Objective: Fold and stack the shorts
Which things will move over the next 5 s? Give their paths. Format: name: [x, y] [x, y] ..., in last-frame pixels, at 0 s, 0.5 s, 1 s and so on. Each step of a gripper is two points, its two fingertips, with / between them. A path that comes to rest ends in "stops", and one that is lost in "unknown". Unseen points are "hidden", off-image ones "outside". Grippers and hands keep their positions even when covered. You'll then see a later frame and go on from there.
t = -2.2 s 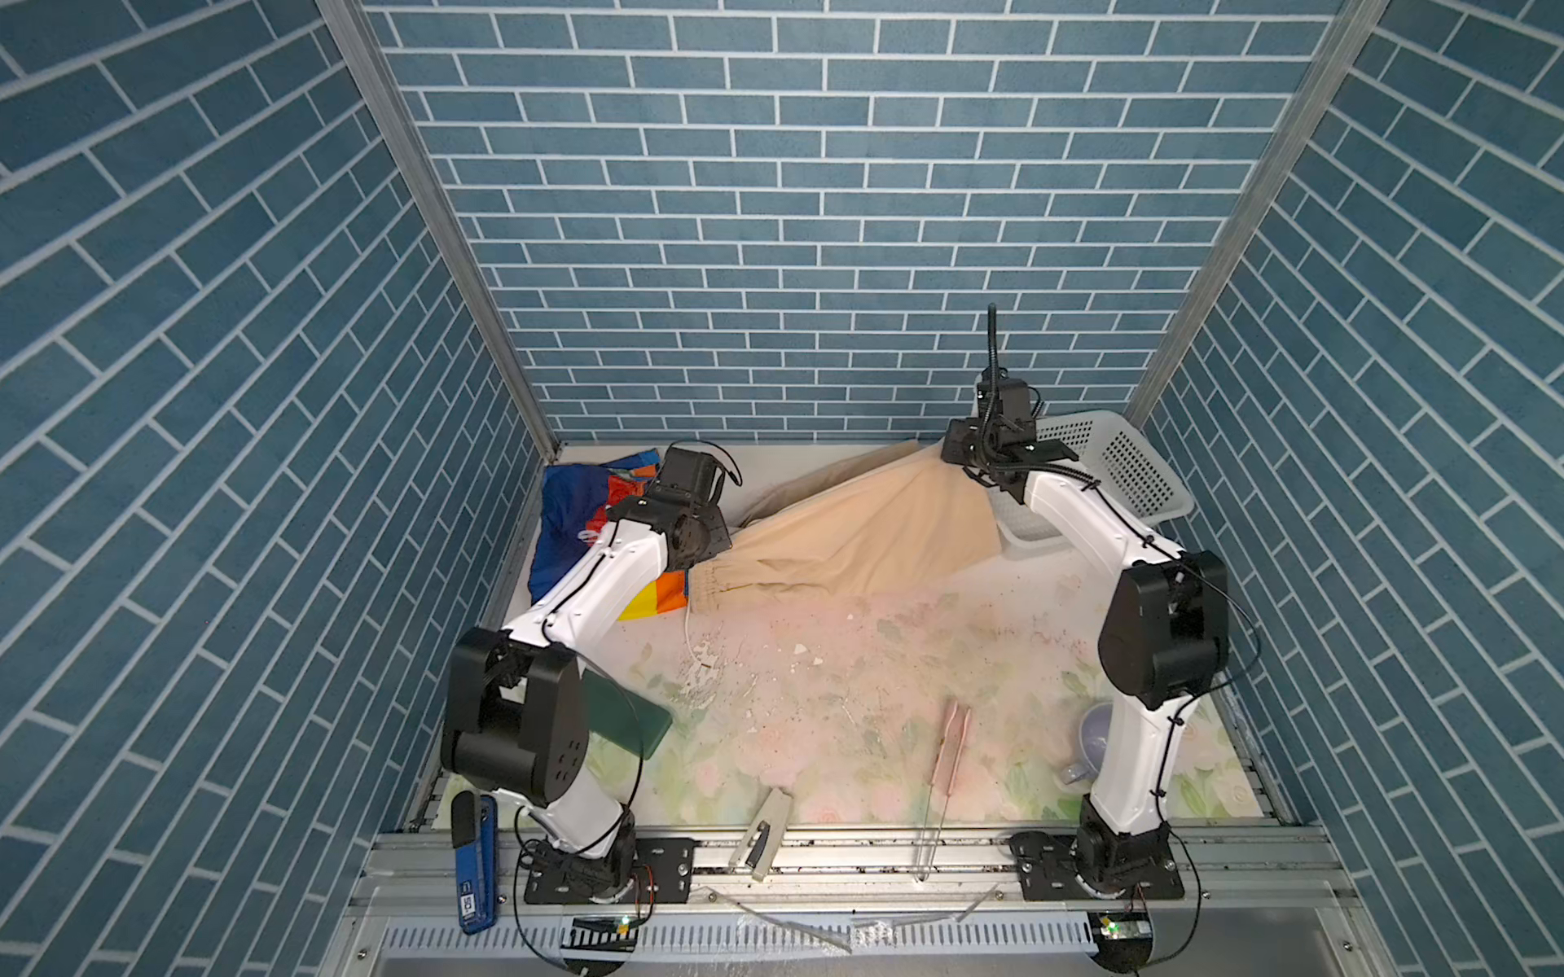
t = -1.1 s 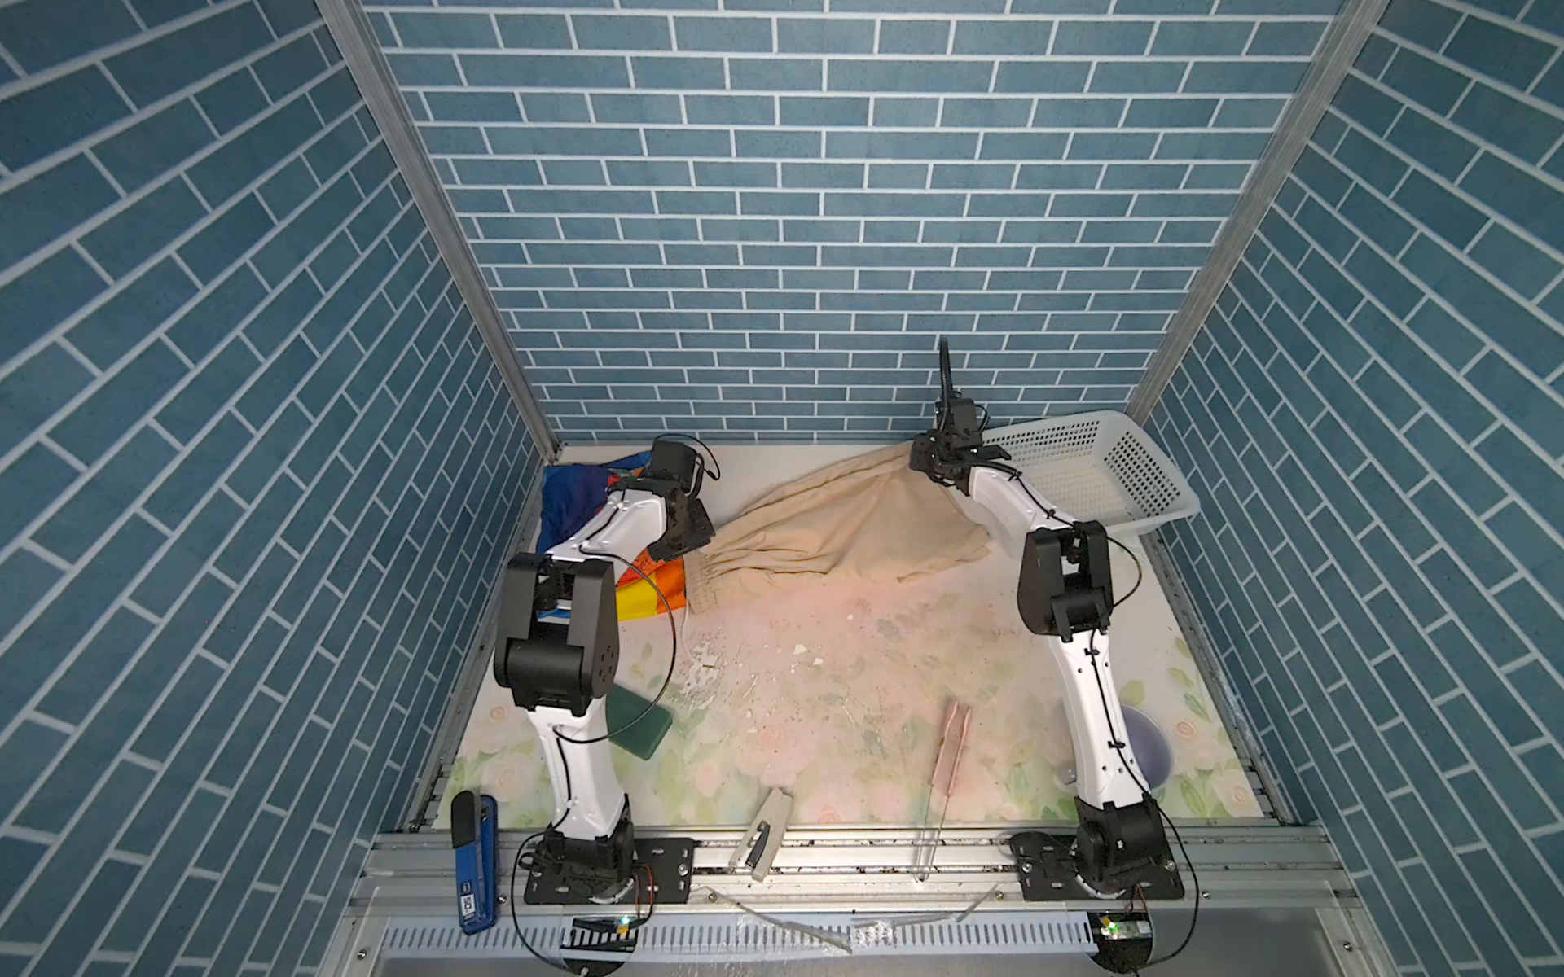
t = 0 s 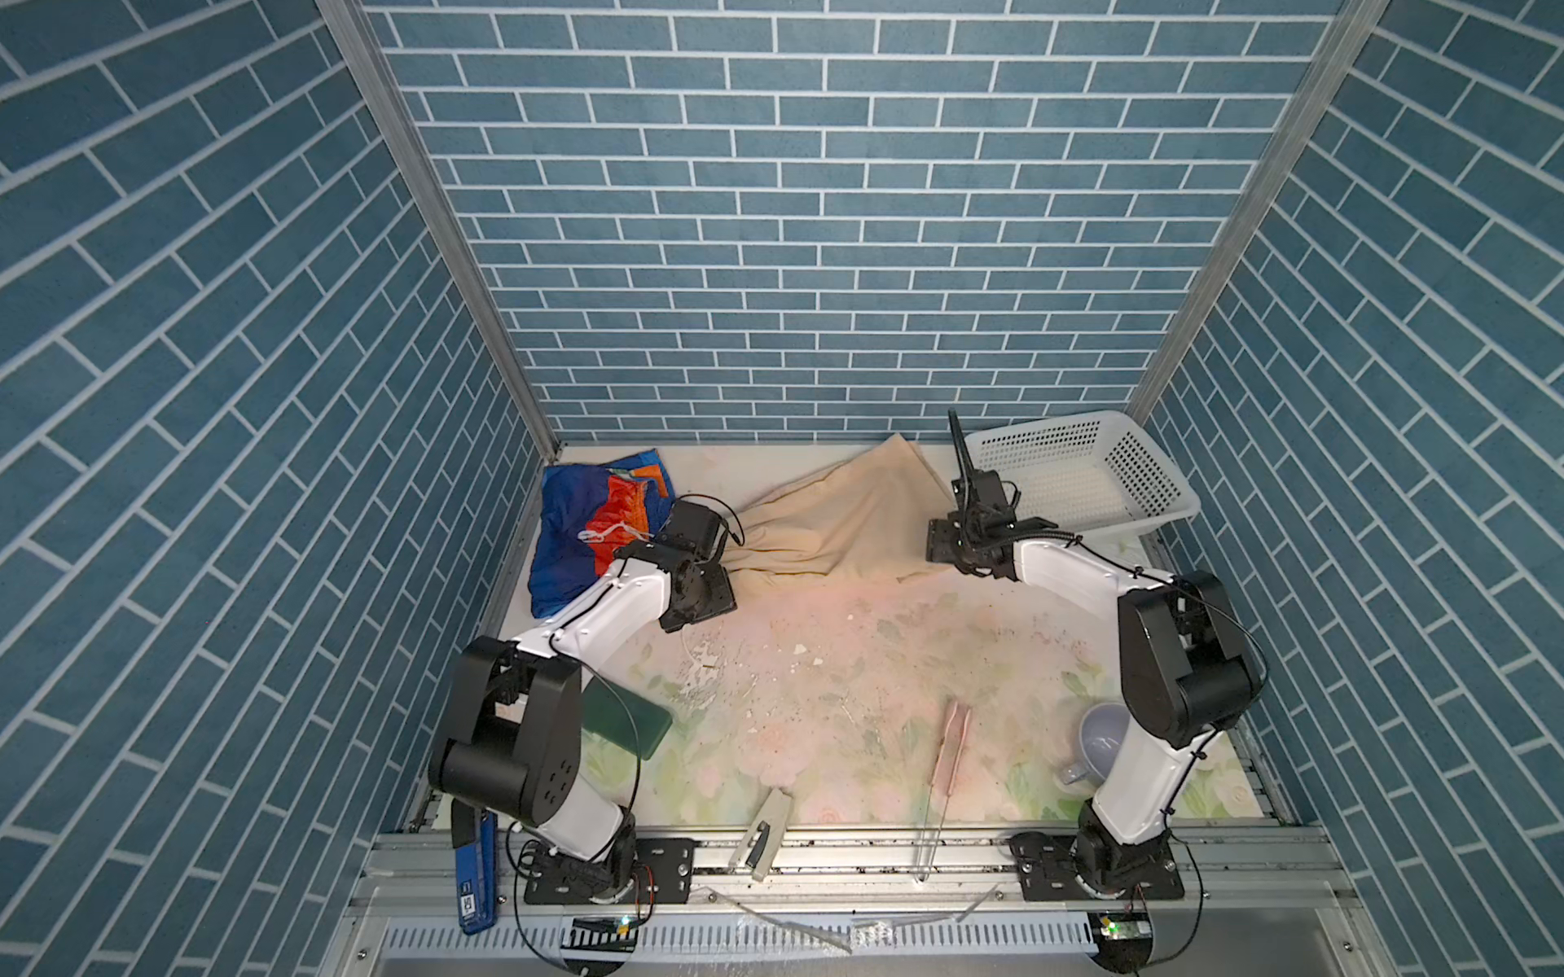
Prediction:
beige shorts: [853, 520] [853, 520] [853, 520] [855, 521] [855, 523] [856, 526] [857, 537] [856, 570] [855, 586] stops
robot's left gripper: [689, 615]/[725, 602] [689, 627]/[727, 613] [690, 633]/[726, 621] [697, 623]/[697, 623] [676, 617]/[710, 602] [713, 599]/[714, 598] [708, 602]/[709, 602] [703, 663]/[704, 663] [692, 681]/[693, 681] [689, 683]/[695, 680] [664, 638]/[690, 625]
robot's right gripper: [928, 540]/[965, 544] [938, 543]/[976, 559] [944, 544]/[955, 551] [951, 558]/[951, 558] [956, 564]/[956, 564] [959, 567]/[959, 567] [971, 580]/[971, 580] [985, 611]/[985, 611] [1008, 607]/[1018, 614] [1013, 608]/[1013, 608] [943, 538]/[952, 539]

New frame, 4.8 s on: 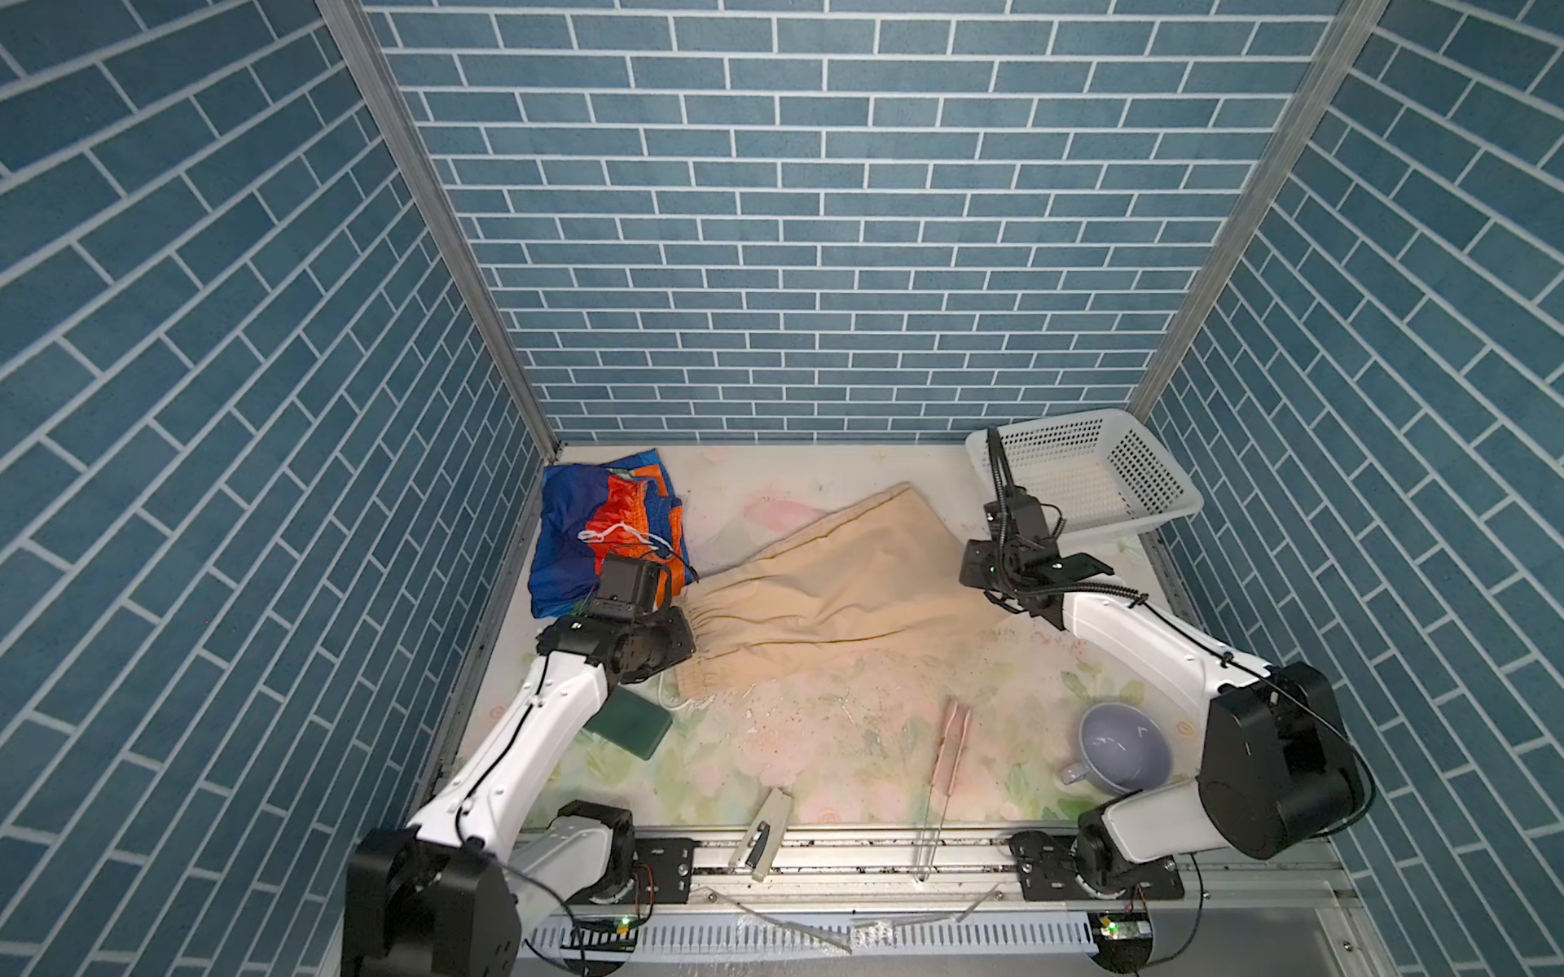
robot's left gripper: [673, 650]/[689, 642] [673, 653]/[703, 637] [677, 660]/[707, 645] [682, 664]/[712, 650] [681, 668]/[710, 653] [673, 666]/[706, 650] [627, 645]/[662, 621] [600, 650]/[628, 606] [602, 651]/[623, 604] [614, 671]/[637, 616] [649, 668]/[674, 616]
robot's right gripper: [980, 561]/[981, 561] [896, 523]/[921, 523] [876, 516]/[901, 520] [883, 501]/[890, 504] [891, 485]/[895, 487] [895, 486]/[904, 488] [784, 562]/[819, 535] [705, 673]/[723, 612] [701, 705]/[703, 644] [694, 675]/[694, 672] [702, 661]/[703, 658]

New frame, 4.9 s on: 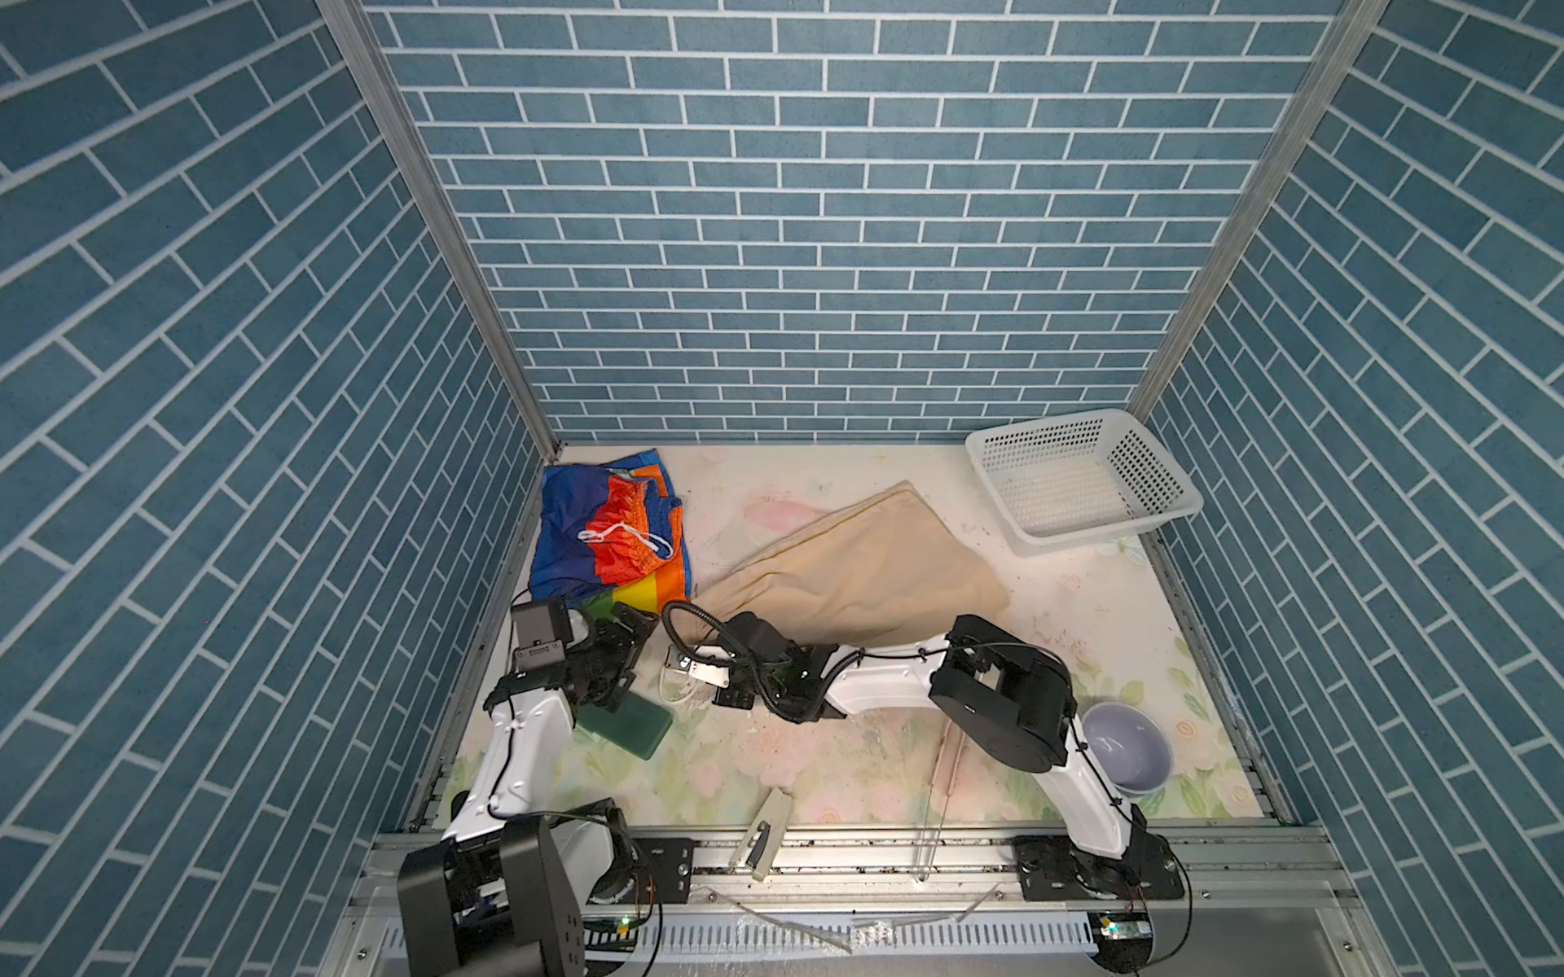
beige shorts: [858, 589] [865, 584] [870, 581] [872, 580] [871, 579] [852, 595] [844, 598] [833, 598] [828, 598] stops
robot's left gripper: [635, 672]/[658, 618] [666, 661]/[693, 611] [690, 653]/[716, 608] [706, 630]/[721, 603] [714, 605]/[717, 600] [698, 625]/[702, 621] [689, 624]/[694, 620] [690, 590]/[695, 587] [692, 577]/[697, 574] [690, 556]/[695, 553] [686, 539]/[691, 536]
robot's right gripper: [699, 666]/[700, 663] [707, 656]/[708, 652] [716, 635]/[718, 632] [719, 636]/[721, 633] [712, 639]/[728, 619] [795, 595]/[802, 590] [798, 630]/[798, 630] [753, 647]/[753, 647] [796, 583]/[796, 583] [773, 616]/[773, 616] [774, 612]/[774, 612]

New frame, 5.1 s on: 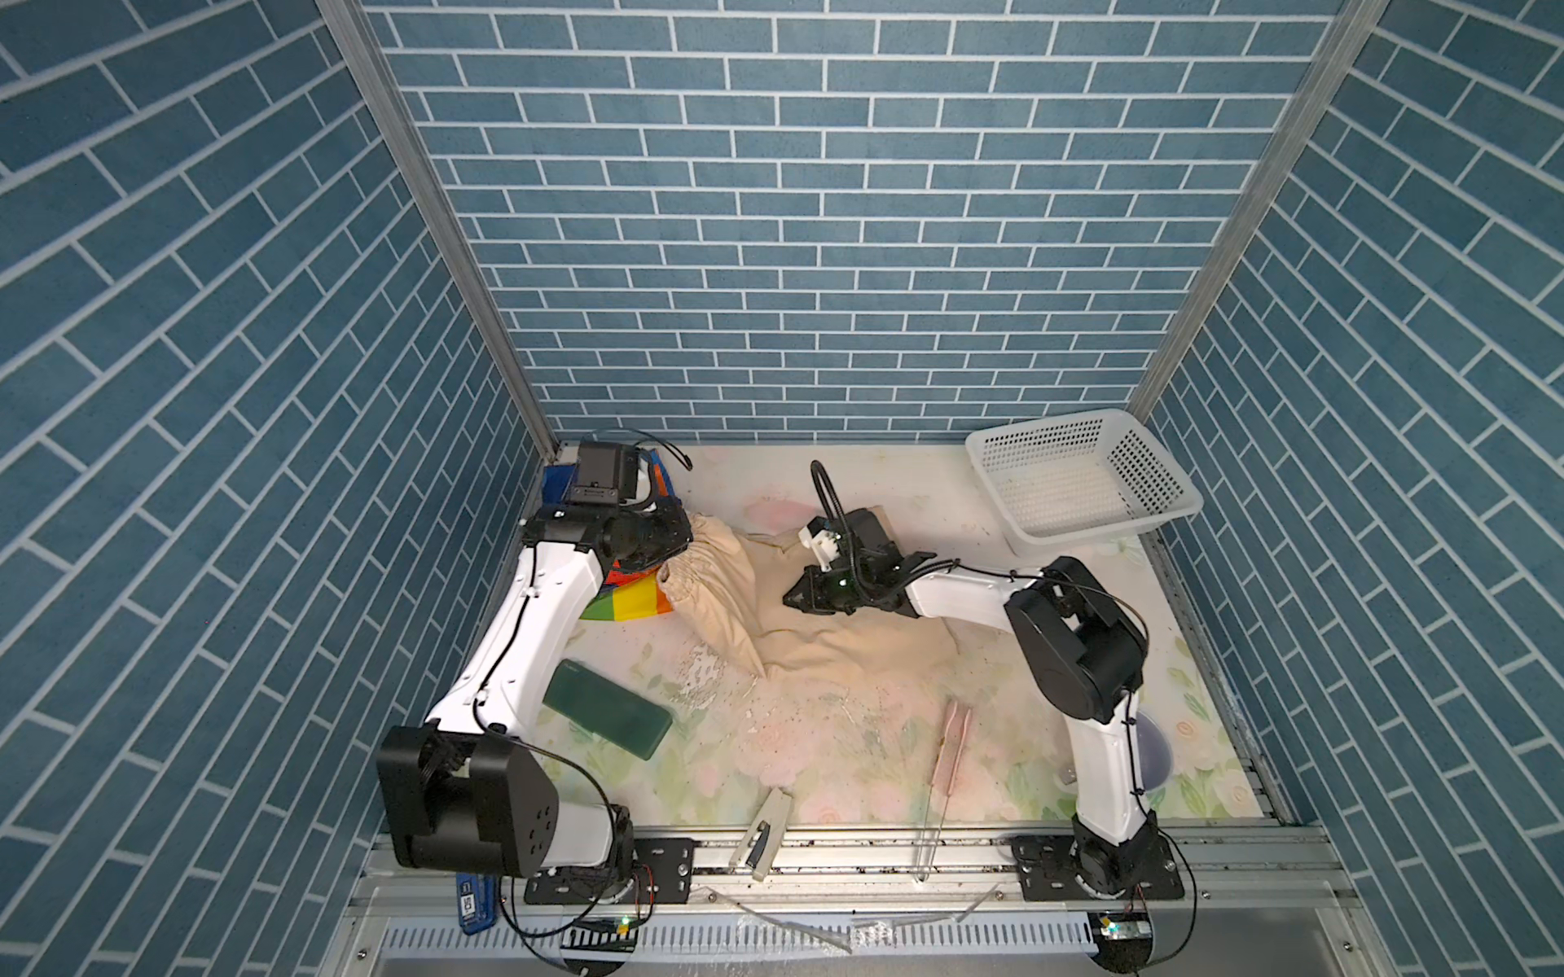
robot's left gripper: [685, 537]/[691, 534] [685, 523]/[691, 520] [693, 525]/[699, 521] [695, 522]/[704, 518] [713, 524]/[724, 519] [753, 519]/[766, 514] [821, 537]/[838, 528] [857, 544]/[870, 536] [869, 546]/[893, 533] [851, 549]/[887, 547] [846, 566]/[877, 570]
robot's right gripper: [781, 604]/[781, 604] [780, 647]/[780, 647] [769, 665]/[769, 665] [814, 637]/[814, 637] [886, 662]/[886, 662] [926, 660]/[926, 660] stops

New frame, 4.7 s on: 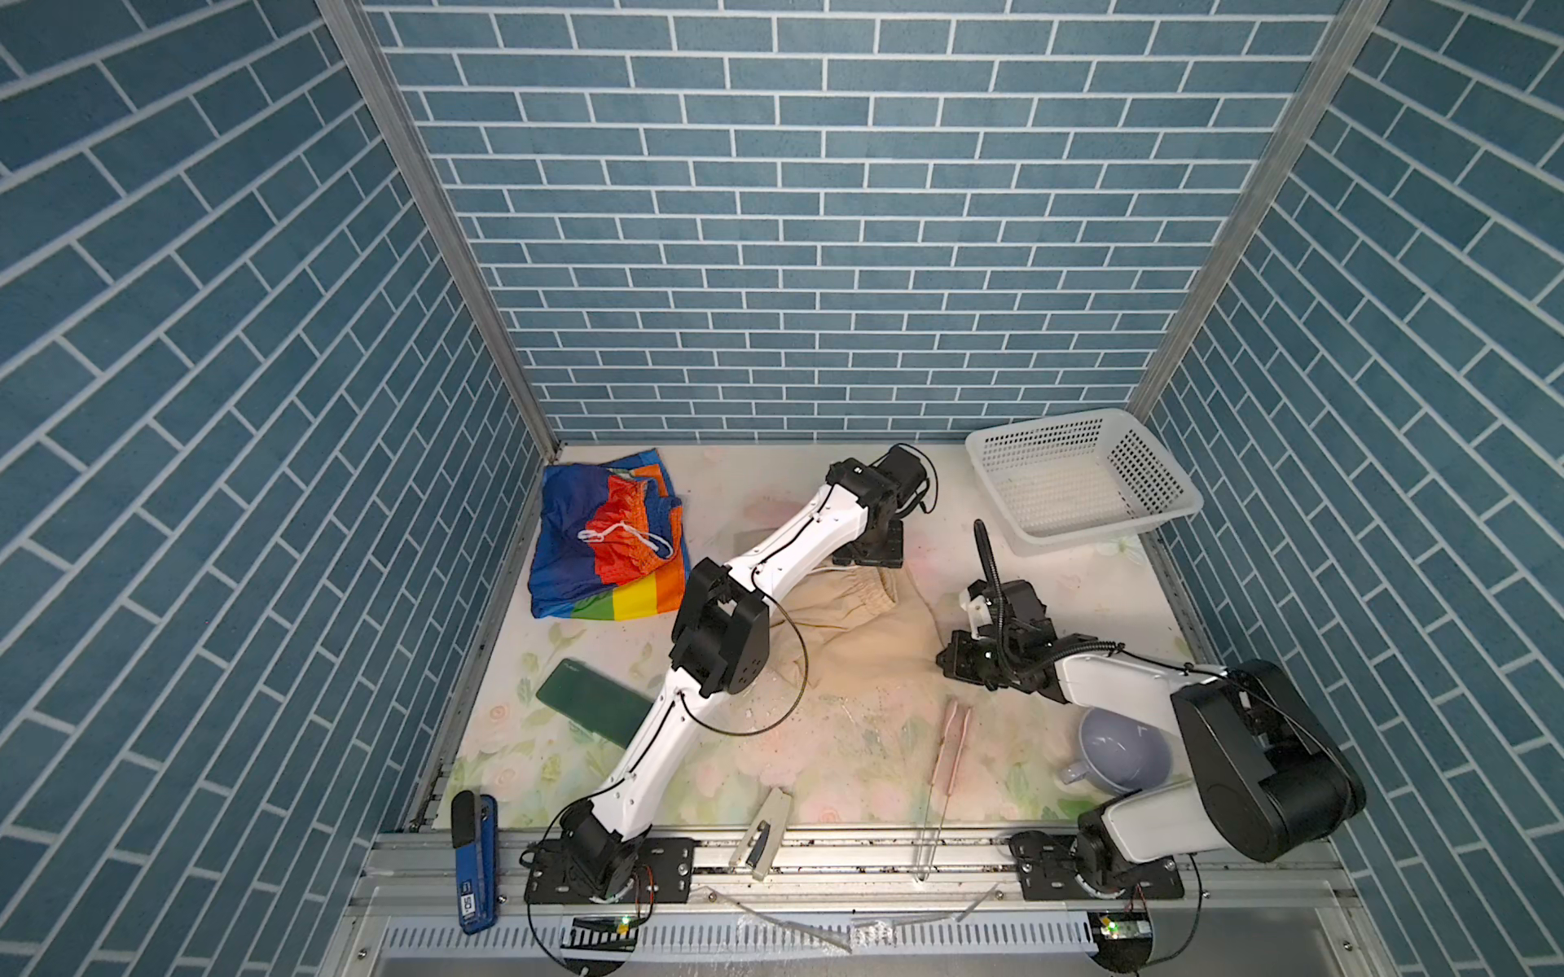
robot's left gripper: [852, 560]/[887, 562] [868, 577]/[872, 577] [890, 566]/[890, 566] [904, 581]/[906, 581] [906, 590]/[925, 589] [885, 524]/[923, 514] [804, 548]/[813, 543] [795, 564]/[802, 560] stops
robot's right gripper: [939, 661]/[939, 661] [937, 658]/[937, 658] [935, 656]/[935, 656] [939, 658]/[939, 658] [953, 654]/[953, 654] [916, 619]/[916, 619] [882, 595]/[882, 595] [886, 593]/[886, 593] [816, 629]/[828, 616] [790, 697]/[799, 675] [776, 664]/[786, 643]

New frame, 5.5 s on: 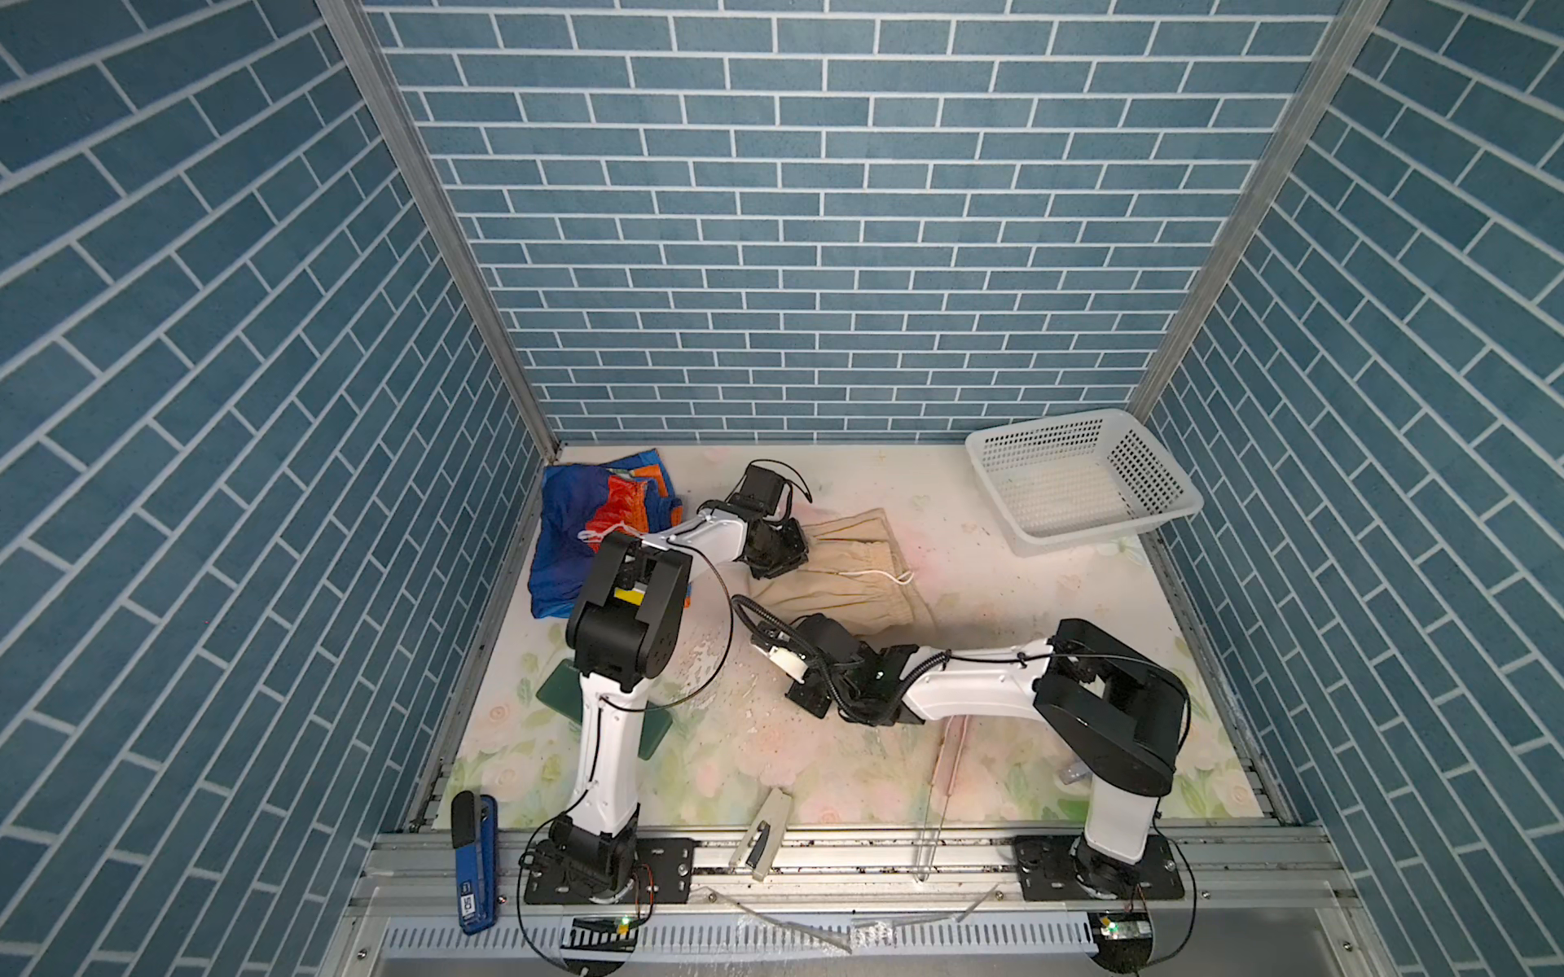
beige shorts: [843, 606] [841, 608] [839, 608] [838, 608] [838, 608] [838, 608] [838, 607] [838, 604] [834, 585] [795, 549] [762, 523]
robot's left gripper: [798, 563]/[806, 559] [804, 557]/[812, 553] [798, 557]/[819, 545] [737, 530]/[762, 513] [721, 649]/[747, 628] [743, 639]/[766, 618] [756, 640]/[776, 622] [776, 630]/[789, 617] [787, 581]/[788, 580] [754, 516]/[755, 516] [711, 472]/[712, 472]
robot's right gripper: [787, 668]/[787, 668] [792, 693]/[792, 693] [788, 725]/[796, 705] [780, 711]/[796, 680] [773, 708]/[789, 681] [785, 725]/[792, 711] [788, 693]/[788, 693] [795, 671]/[795, 671] [813, 661]/[830, 648] [883, 629]/[905, 620] [891, 626]/[913, 619]

